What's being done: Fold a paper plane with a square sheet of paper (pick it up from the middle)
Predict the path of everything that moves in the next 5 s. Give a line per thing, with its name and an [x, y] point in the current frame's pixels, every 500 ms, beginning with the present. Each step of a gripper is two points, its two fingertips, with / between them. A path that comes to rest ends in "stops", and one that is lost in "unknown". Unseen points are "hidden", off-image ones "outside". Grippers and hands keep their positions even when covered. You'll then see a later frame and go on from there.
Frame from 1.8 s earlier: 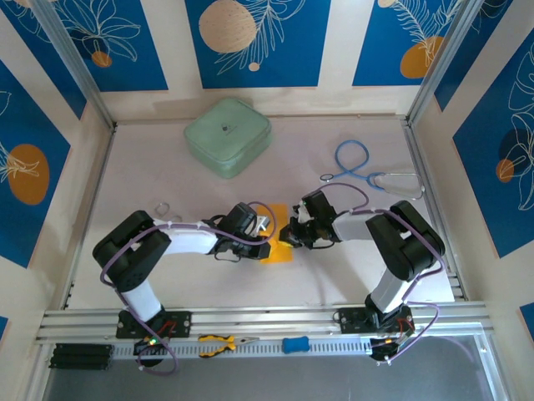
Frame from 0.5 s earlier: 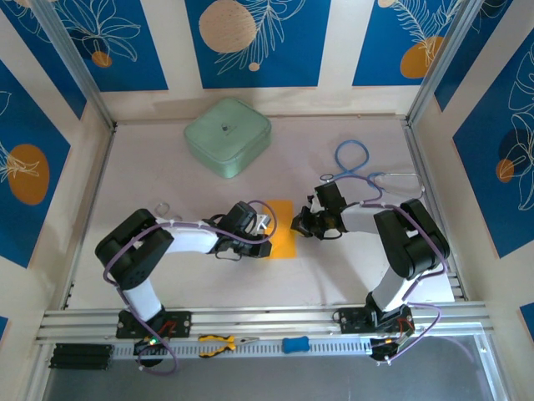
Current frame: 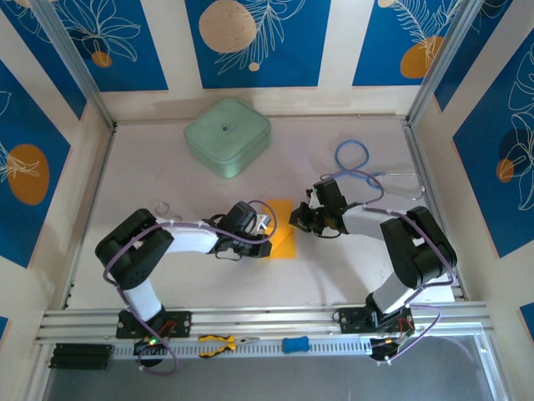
robot's left gripper: [270, 253]/[271, 253] [269, 253]/[270, 253] [284, 237]/[284, 237] [280, 243]/[280, 243] [269, 253]/[269, 253] [267, 238]/[268, 238] [270, 237]/[270, 237] [268, 241]/[268, 241] stops
robot's right gripper: [290, 222]/[291, 222] [287, 228]/[288, 229] [286, 228]/[287, 229] [286, 229]/[287, 229] [286, 229]/[287, 229] [289, 229]/[291, 230] [288, 243]/[298, 248] [284, 252]/[294, 257] [282, 248]/[292, 254] [279, 236]/[289, 243] [282, 232]/[290, 238]

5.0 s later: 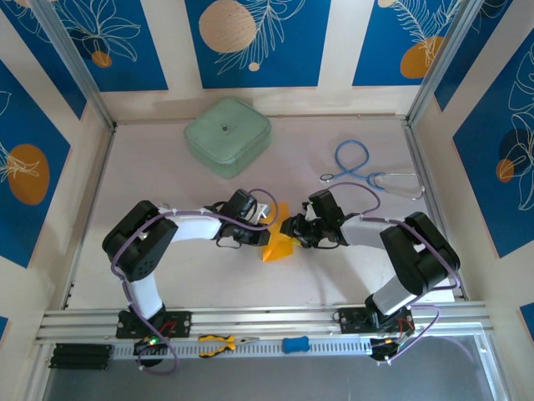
orange folded paper: [276, 231] [276, 231] [276, 232] [283, 226] [290, 219] [303, 217] [299, 225] [282, 232] [277, 233] stops
robot's left gripper: [268, 241]/[268, 241] [268, 241]/[268, 241] [268, 241]/[268, 241] [267, 241]/[268, 242] [261, 225]/[269, 227] [227, 211]/[242, 213] [184, 210]/[204, 208] [183, 213]/[203, 210] [230, 227]/[240, 226] [251, 231]/[259, 229] [258, 237]/[266, 234]
robot's right gripper: [281, 232]/[290, 238] [283, 230]/[289, 234] [284, 230]/[288, 234] [285, 230]/[287, 232] [291, 224]/[291, 225] [315, 212]/[316, 212] [298, 223]/[298, 223] [261, 233]/[271, 231] [290, 235]/[292, 236] [288, 236]/[289, 237] [291, 242]/[292, 242]

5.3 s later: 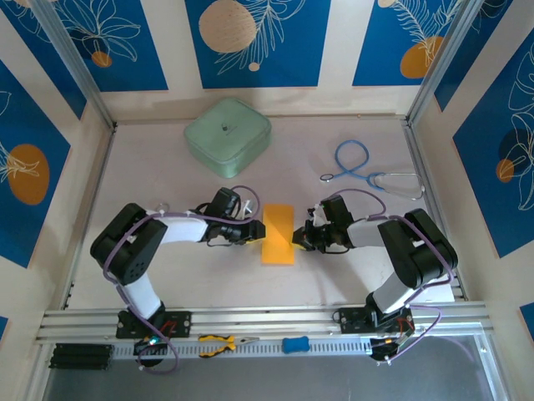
robot's left gripper: [260, 238]/[267, 236] [262, 239]/[267, 238] [266, 238]/[266, 238] [264, 235]/[264, 235] [264, 234]/[264, 234] [264, 235]/[264, 234] [264, 234]/[264, 233] [264, 234]/[264, 233] [264, 233]/[264, 233] [254, 233]/[264, 229] [251, 222]/[259, 220]
robot's right gripper: [291, 242]/[292, 243] [291, 242]/[292, 243] [291, 242]/[292, 243] [285, 233]/[295, 236] [265, 263]/[276, 248] [262, 261]/[271, 245] [265, 254]/[270, 244] [267, 252]/[271, 246] [269, 250]/[271, 248] stops

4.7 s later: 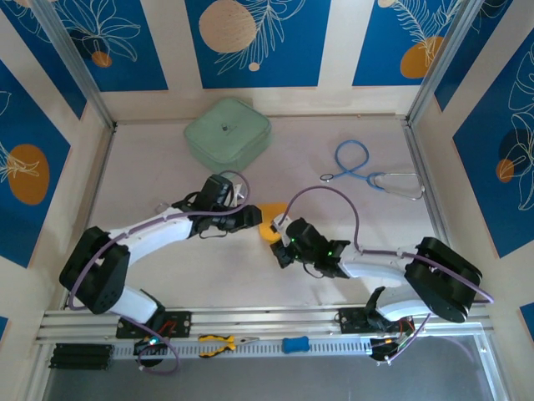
robot's left gripper: [250, 224]/[261, 220] [257, 217]/[263, 216] [270, 219]/[271, 219] [269, 226]/[269, 226] stops

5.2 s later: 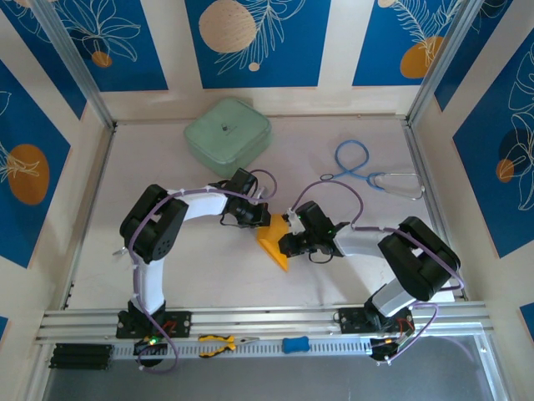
robot's left gripper: [269, 226]/[269, 226] [269, 226]/[269, 226] [266, 224]/[268, 224] [261, 219]/[263, 219] [274, 241]/[274, 241] [273, 245]/[273, 245] [273, 247]/[273, 246] [270, 250]/[271, 250] stops
robot's right gripper: [281, 247]/[281, 247] [281, 247]/[282, 247] [280, 246]/[281, 246] [279, 246]/[280, 246] [279, 246]/[280, 246] [279, 246]/[280, 245] [280, 245]/[280, 245] [279, 245]/[280, 245] [280, 237]/[285, 237] [273, 257]/[274, 257] [274, 262]/[275, 262]

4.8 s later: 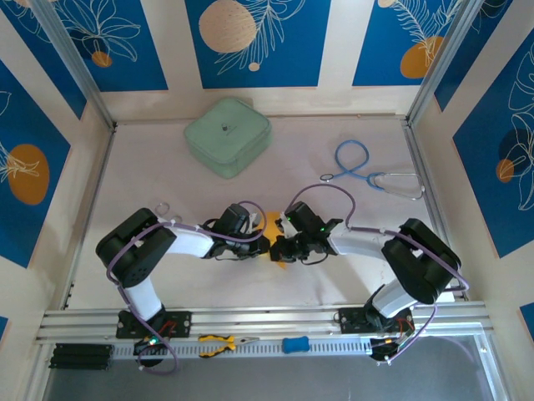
robot's right gripper: [271, 258]/[272, 258] [277, 266]/[277, 266] [272, 261]/[272, 261] [279, 269]/[279, 269] [282, 271]/[283, 271] [276, 266]/[277, 266] [270, 253]/[271, 253] [281, 270]/[282, 270] [278, 258]/[278, 258] [277, 263]/[277, 263] [276, 263]/[277, 263]

